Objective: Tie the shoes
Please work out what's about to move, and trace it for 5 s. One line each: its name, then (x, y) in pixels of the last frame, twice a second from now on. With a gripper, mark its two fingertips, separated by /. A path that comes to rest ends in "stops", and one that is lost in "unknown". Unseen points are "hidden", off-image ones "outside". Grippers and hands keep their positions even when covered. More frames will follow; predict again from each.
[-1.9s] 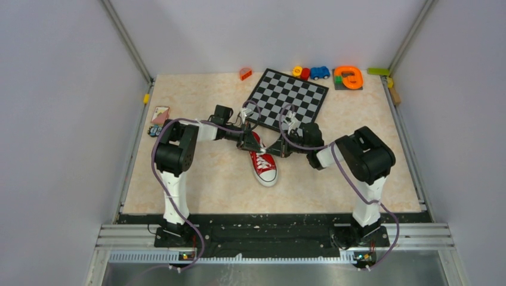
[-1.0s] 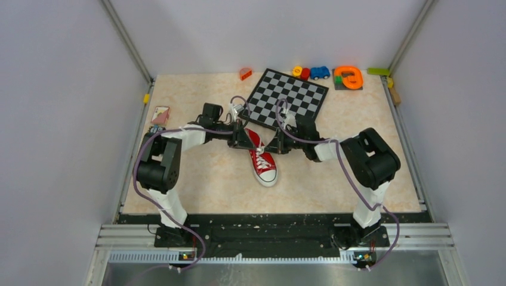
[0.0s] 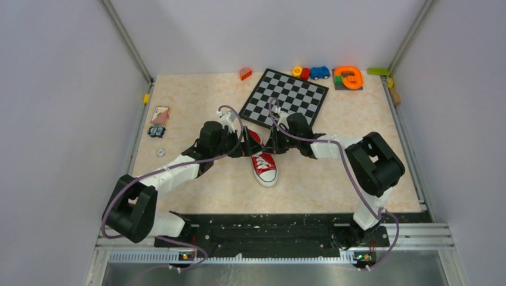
robot's left gripper: (249, 149)/(263, 147) (249, 152)/(257, 151) (254, 153)/(254, 153) (247, 148)/(247, 148) (246, 150)/(246, 150) (243, 155)/(243, 155) (245, 162)/(245, 162) stops
robot's right gripper: (262, 151)/(262, 151) (263, 152)/(263, 152) (263, 152)/(263, 152) (262, 150)/(262, 150) (269, 152)/(269, 152) (276, 151)/(276, 151) (278, 157)/(279, 157) (276, 145)/(280, 146) (272, 148)/(274, 151) (266, 147)/(269, 149) (264, 150)/(267, 153)

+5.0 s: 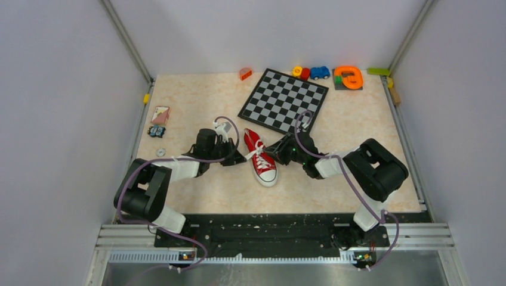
robot's right gripper: (264, 150)/(267, 153) (261, 149)/(264, 152) (261, 148)/(262, 150) (268, 143)/(268, 143) (270, 149)/(272, 149) (273, 152)/(276, 148) (267, 156)/(268, 149) (262, 152)/(263, 146) (261, 154)/(261, 147) (262, 151)/(262, 151) (271, 154)/(271, 154)

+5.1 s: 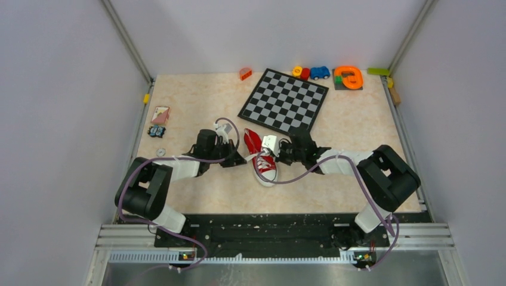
robot's left gripper: (246, 161)/(246, 161) (243, 161)/(244, 161) (235, 149)/(244, 150) (244, 146)/(252, 157) (252, 146)/(255, 154) (254, 146)/(256, 155) (255, 152)/(257, 162) (254, 155)/(255, 159) (254, 155)/(254, 155) (253, 151)/(253, 151) (251, 148)/(251, 148)
robot's right gripper: (273, 155)/(273, 155) (268, 150)/(268, 150) (261, 150)/(261, 150) (259, 149)/(259, 149) (258, 152)/(258, 151) (257, 153)/(257, 153) (257, 154)/(257, 154) (256, 154)/(256, 154) (256, 154)/(256, 154) (259, 152)/(259, 152) (259, 152)/(259, 152)

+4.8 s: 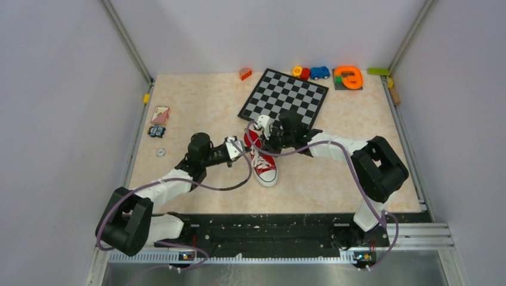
robot's left gripper: (252, 149)/(252, 149) (250, 148)/(250, 148) (247, 145)/(247, 145) (245, 140)/(245, 140) (242, 122)/(251, 135) (216, 128)/(234, 131) (246, 160)/(252, 158) (253, 159)/(258, 157) (257, 156)/(260, 155) (254, 158)/(258, 158) (253, 159)/(253, 159)

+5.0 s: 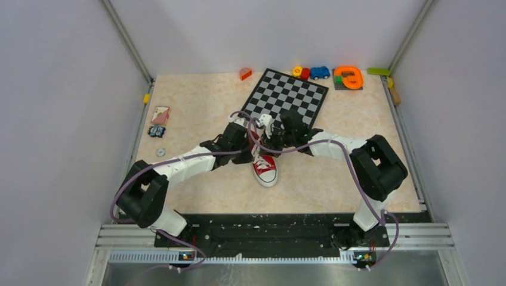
robot's left gripper: (253, 159)/(253, 159) (247, 155)/(247, 155) (245, 157)/(245, 157) (246, 156)/(246, 156) (238, 154)/(238, 154) (228, 162)/(228, 162) (232, 159)/(240, 158) (242, 160)/(249, 160) (241, 158)/(247, 157) (233, 155)/(241, 154) (193, 147)/(214, 145)
robot's right gripper: (260, 152)/(260, 152) (267, 153)/(267, 153) (269, 153)/(269, 152) (277, 150)/(277, 150) (279, 149)/(279, 149) (285, 147)/(287, 147) (291, 140)/(303, 136) (270, 158)/(277, 155) (261, 155)/(262, 154) (257, 147)/(269, 142) (323, 130)/(345, 129)

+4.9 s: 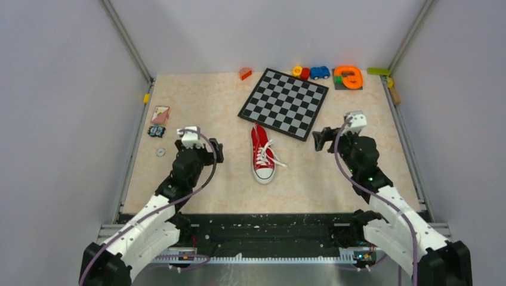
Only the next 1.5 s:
robot's left gripper: (199, 145)/(220, 144) (174, 150)/(194, 146) (175, 137)/(195, 134) (174, 137)/(194, 134)
robot's right gripper: (315, 132)/(336, 128) (342, 141)/(363, 144) (342, 136)/(364, 139) (338, 136)/(360, 137)

